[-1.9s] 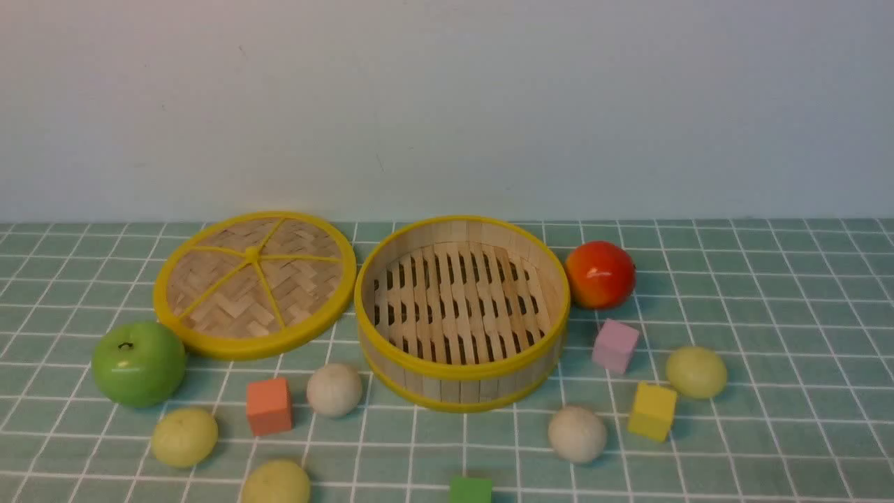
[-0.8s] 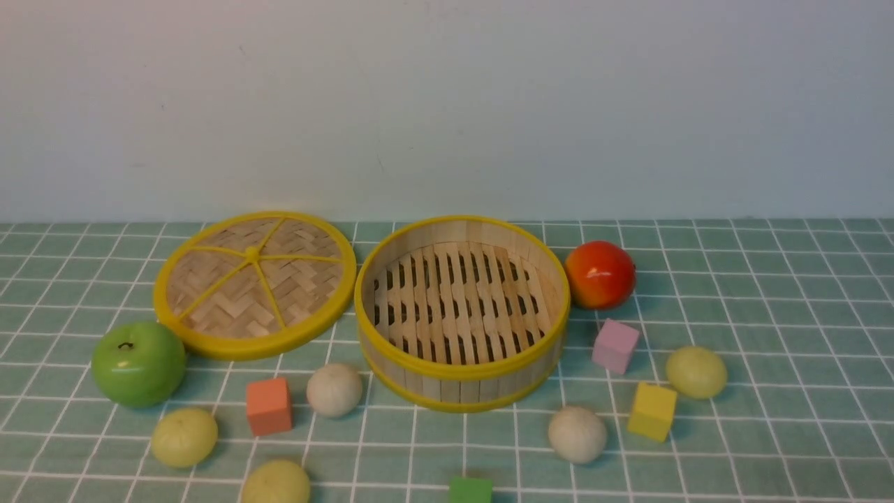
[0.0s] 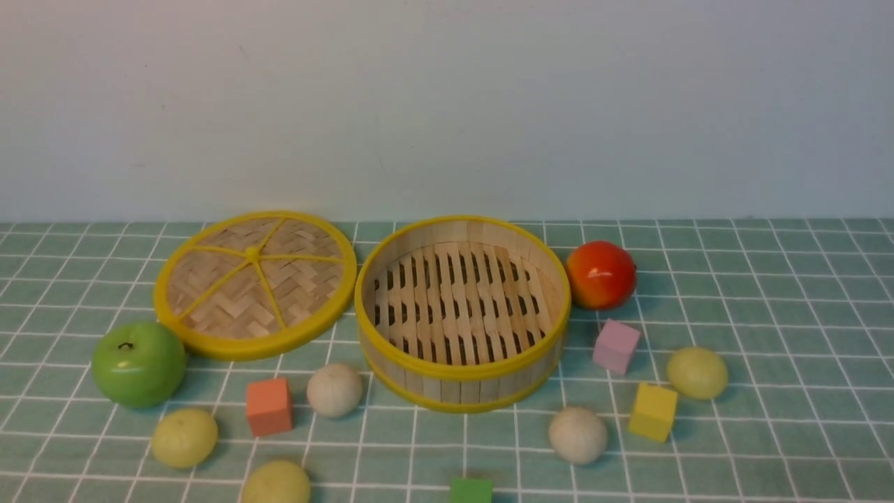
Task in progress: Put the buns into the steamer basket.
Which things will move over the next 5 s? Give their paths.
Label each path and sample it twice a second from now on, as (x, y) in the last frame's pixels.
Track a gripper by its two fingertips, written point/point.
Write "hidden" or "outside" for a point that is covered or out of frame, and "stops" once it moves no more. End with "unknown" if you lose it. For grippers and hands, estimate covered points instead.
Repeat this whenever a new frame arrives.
yellow-green bun: (184, 437) (184, 437) (184, 437) (184, 437) (184, 437) (184, 437) (184, 437) (187, 443) (209, 409) (338, 224) (405, 309)
robot's left gripper: outside outside outside (63, 385)/(96, 364) (136, 412)/(168, 401) (143, 435)/(174, 424) (156, 417)/(187, 410) (173, 429)/(199, 424) (177, 405)/(177, 405) (329, 205)/(329, 205) (404, 306)/(407, 306)

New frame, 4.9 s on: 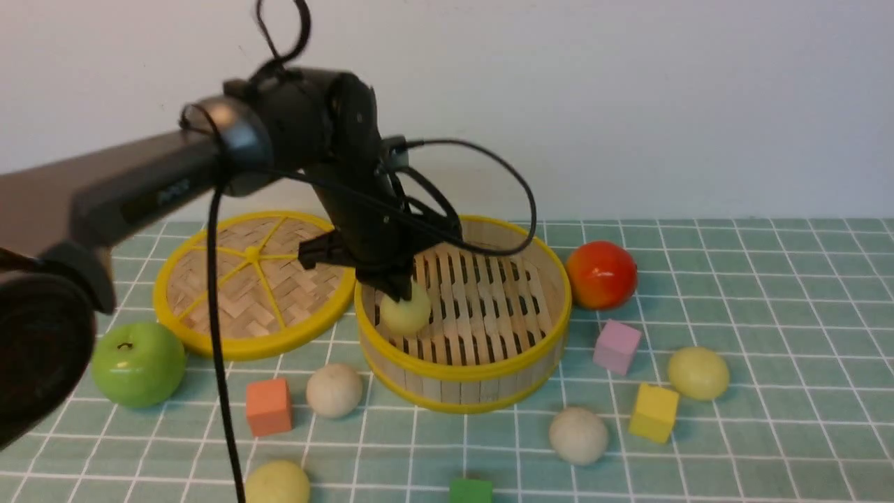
white bun: (334, 390) (334, 390) (334, 390) (334, 390) (334, 391) (334, 395) (333, 363) (394, 316) (479, 324) (472, 338) (472, 338)
robot's left gripper: (406, 291)/(407, 291) (354, 255)/(398, 253) (245, 264)/(294, 267) (318, 356)/(342, 361) (328, 355)/(353, 361) (326, 381)/(350, 387) (329, 388)/(330, 388) (401, 266)/(402, 266) (482, 313)/(484, 313) (430, 313)/(466, 316) (280, 337)/(332, 342)

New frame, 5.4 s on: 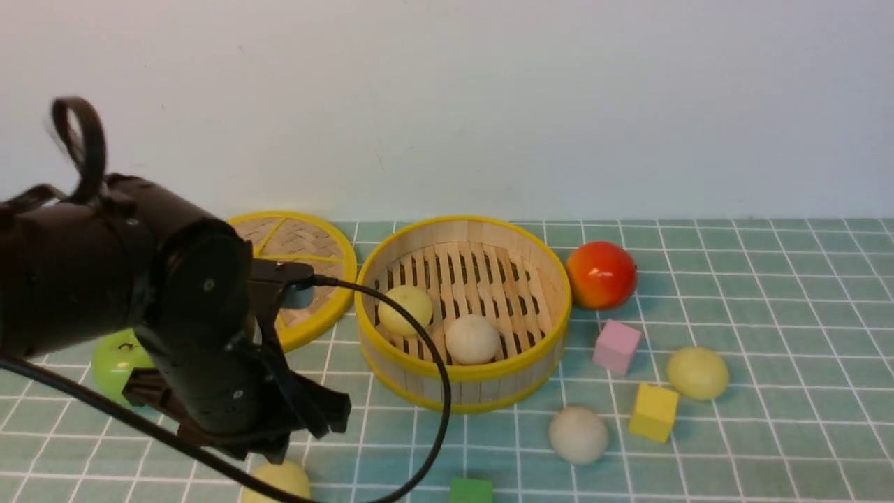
yellow-green bun: (277, 488) (277, 488) (276, 490) (284, 440) (383, 277) (452, 250) (460, 253) stops
robot's left gripper: (248, 442)/(281, 446) (257, 464)/(288, 468) (259, 479)/(289, 484) (272, 475)/(272, 475) (380, 233)/(380, 233) (462, 239)/(462, 239) (439, 211)/(473, 214) outside (11, 286)/(12, 286) outside outside

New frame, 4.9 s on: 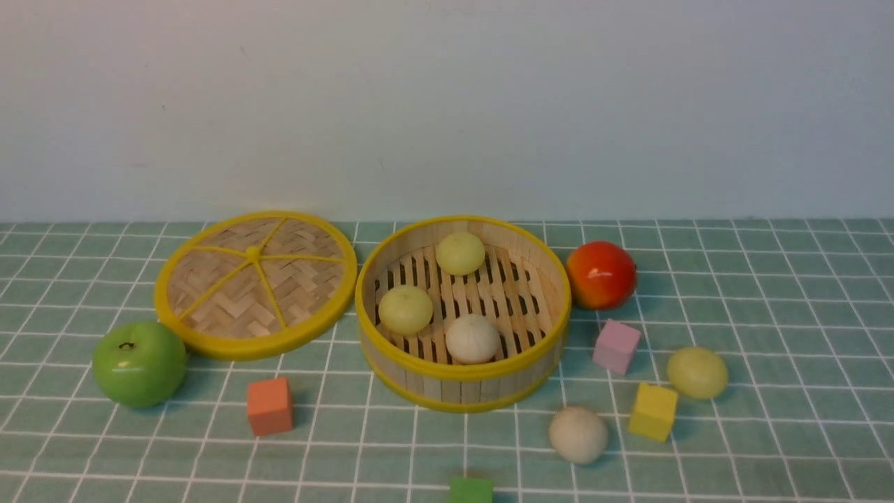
yellow-green bun: (697, 373) (697, 373) (697, 373) (697, 373) (697, 373) (697, 373) (697, 373) (697, 373) (697, 373) (696, 374) (636, 282)
robot's right gripper: outside outside outside outside outside outside outside (788, 335)/(819, 339) (684, 341)/(710, 343) (680, 362)/(705, 363) (692, 330)/(694, 330)

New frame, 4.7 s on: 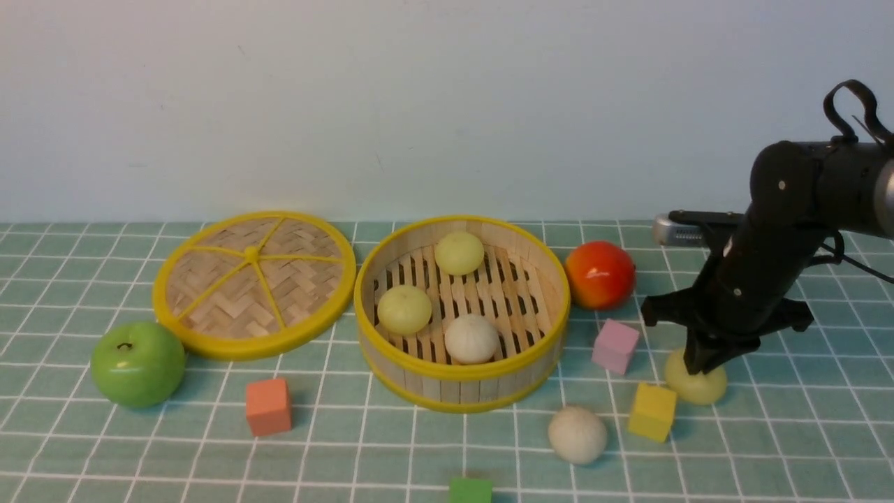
yellow-green bun: (696, 376) (596, 219) (545, 224) (513, 260) stops
white bun: (577, 435) (577, 435) (577, 435) (577, 435) (577, 435) (577, 435) (570, 399) (553, 312) (528, 254) (520, 291) (517, 306)
robot's right gripper: (688, 367)/(695, 368) (641, 209)/(643, 209) (519, 230)/(520, 230) (513, 255)/(520, 255) (530, 241)/(566, 239) (575, 401)/(596, 397) (562, 424)/(586, 420) (576, 413)/(578, 413) (534, 240)/(536, 240) (513, 300)/(543, 300) (592, 271)/(645, 257)

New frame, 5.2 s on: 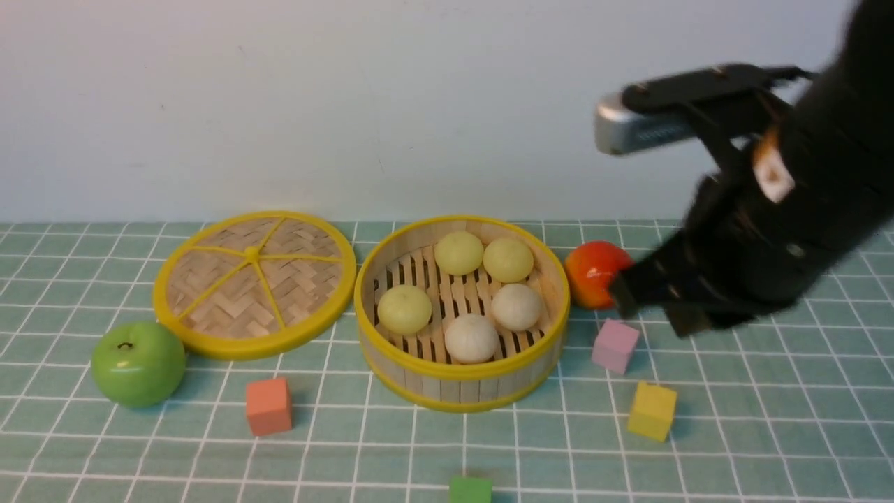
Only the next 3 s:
robot's right gripper: (676, 316)/(682, 314) (759, 361)/(759, 361) outside outside outside stops

